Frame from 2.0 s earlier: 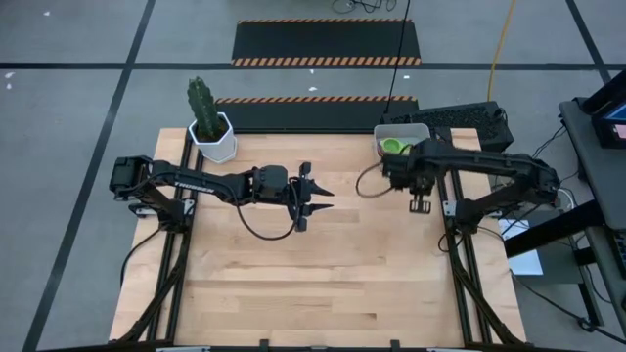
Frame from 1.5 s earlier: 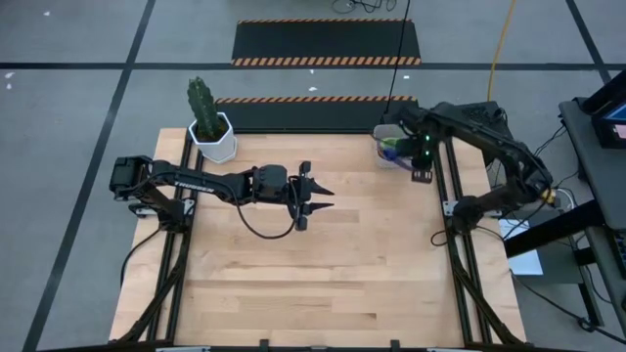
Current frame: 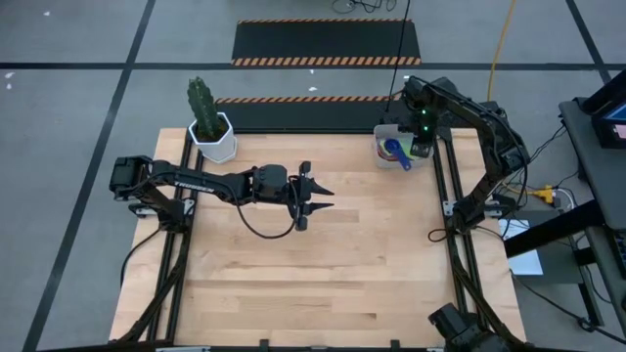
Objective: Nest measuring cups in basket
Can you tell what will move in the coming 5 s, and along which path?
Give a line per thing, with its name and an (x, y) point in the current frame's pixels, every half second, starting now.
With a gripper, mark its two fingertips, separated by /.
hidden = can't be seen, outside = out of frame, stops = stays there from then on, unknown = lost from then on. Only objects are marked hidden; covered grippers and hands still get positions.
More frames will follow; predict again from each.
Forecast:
robot's left gripper: (333, 195)/(333, 204) (333, 195)/(333, 204) (333, 195)/(333, 204) (333, 195)/(332, 205) (332, 195)/(332, 204) (316, 186)/(317, 190) (295, 205)/(295, 205) (276, 203)/(276, 203) (266, 200)/(266, 201) (260, 202)/(260, 202) (256, 202)/(256, 202)
robot's right gripper: (422, 152)/(423, 150) (415, 154)/(418, 150) (399, 176)/(400, 173) (410, 166)/(410, 166) (415, 158)/(415, 158) (385, 172)/(385, 172) (374, 199)/(374, 199) (374, 227)/(374, 227) (380, 226)/(380, 226) stops

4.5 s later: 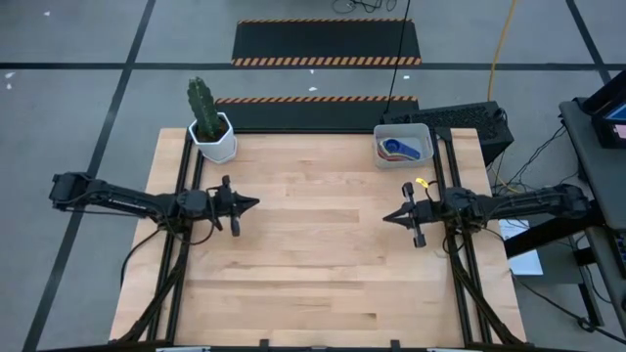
robot's left gripper: (260, 202)/(260, 202) (256, 202)/(256, 202) (250, 210)/(250, 210) (245, 205)/(245, 206) (246, 201)/(246, 202) stops

